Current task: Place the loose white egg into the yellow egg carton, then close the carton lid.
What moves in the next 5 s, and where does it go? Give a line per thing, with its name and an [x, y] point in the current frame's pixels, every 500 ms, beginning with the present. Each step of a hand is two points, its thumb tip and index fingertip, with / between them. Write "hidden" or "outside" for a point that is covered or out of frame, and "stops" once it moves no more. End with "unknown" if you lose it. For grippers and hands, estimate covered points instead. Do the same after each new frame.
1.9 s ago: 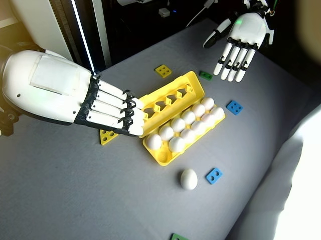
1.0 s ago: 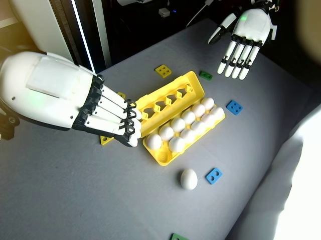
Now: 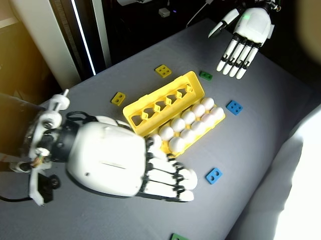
left robot hand: [138, 137]/[178, 167] [153, 150]/[190, 176] [167, 162]/[203, 184] [175, 167]/[211, 185] [178, 167]/[215, 181] [181, 168]/[220, 177] [185, 169]/[224, 178] [188, 169]/[227, 178] [189, 167]/[223, 172] [184, 170]/[217, 172] [184, 172]/[216, 173]
right robot hand: [209, 37]/[219, 70] [209, 38]/[216, 69] [209, 39]/[214, 68] [207, 38]/[211, 68] [203, 36]/[208, 68] [201, 35]/[205, 68] [200, 36]/[204, 68] stops

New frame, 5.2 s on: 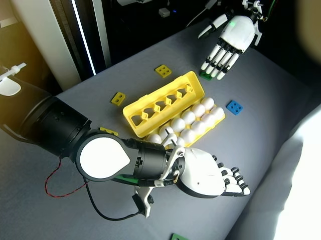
left robot hand: [184, 172]/[216, 173] [182, 173]/[214, 173] [181, 175]/[211, 173] [179, 176]/[207, 173] [178, 177]/[203, 174] [177, 178]/[197, 175] [176, 180]/[193, 178] [181, 172]/[199, 171] [181, 168]/[200, 169] [171, 168]/[191, 173] [162, 158]/[180, 164]

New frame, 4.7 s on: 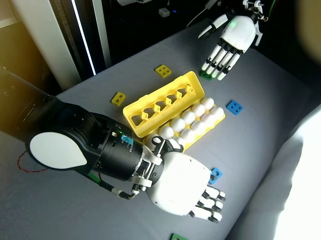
left robot hand: [167, 167]/[187, 174] [159, 151]/[176, 158] [162, 145]/[188, 152] [161, 137]/[192, 151] [131, 122]/[155, 131] [90, 114]/[114, 121] [90, 116]/[114, 124] stops
right robot hand: [199, 38]/[204, 69] [199, 38]/[204, 69] [199, 38]/[204, 69] [198, 37]/[204, 69] [194, 37]/[198, 68] [193, 38]/[197, 69] [188, 38]/[192, 69] [186, 42]/[190, 71] [184, 43]/[188, 72] [182, 44]/[186, 73] [180, 42]/[183, 73]

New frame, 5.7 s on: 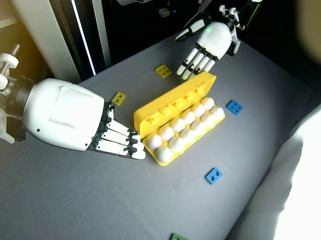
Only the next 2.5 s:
yellow egg carton lid: [174, 104] [179, 114] [184, 124] [186, 126] stops
right robot hand: [177, 40]/[179, 74] [180, 46]/[184, 80] [183, 53]/[189, 86] [192, 40]/[199, 72] [202, 16]/[209, 47] [196, 19]/[202, 49]

